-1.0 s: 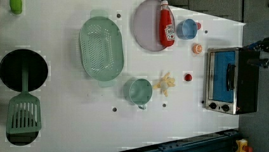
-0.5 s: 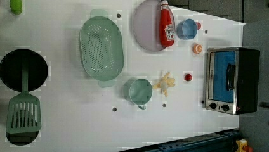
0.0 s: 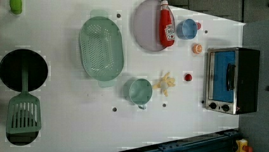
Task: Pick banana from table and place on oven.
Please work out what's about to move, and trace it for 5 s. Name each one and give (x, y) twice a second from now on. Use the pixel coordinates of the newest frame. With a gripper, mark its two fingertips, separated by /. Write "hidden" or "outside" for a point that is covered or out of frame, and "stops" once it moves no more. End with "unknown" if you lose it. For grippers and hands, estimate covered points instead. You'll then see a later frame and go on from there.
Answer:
peeled yellow toy banana: (165, 84) (165, 84) (165, 84) (165, 84) (163, 80) (164, 76) (184, 66) (233, 70) (246, 73) (258, 75) (257, 78)
black robot gripper: outside (217, 78)/(227, 95) (188, 75)/(197, 90) (163, 84)/(175, 95) (156, 86)/(163, 92) (159, 83)/(163, 86) (179, 74)/(183, 77) (228, 77)/(232, 83) (241, 79)/(245, 85) (254, 81)/(257, 86) (256, 80)/(261, 86)

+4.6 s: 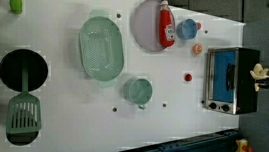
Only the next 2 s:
peeled yellow toy banana: (260, 76) (257, 78) (254, 81) stops
black robot gripper: (255, 81)/(258, 86) (256, 80)/(262, 86) (256, 78)/(265, 87) outside outside

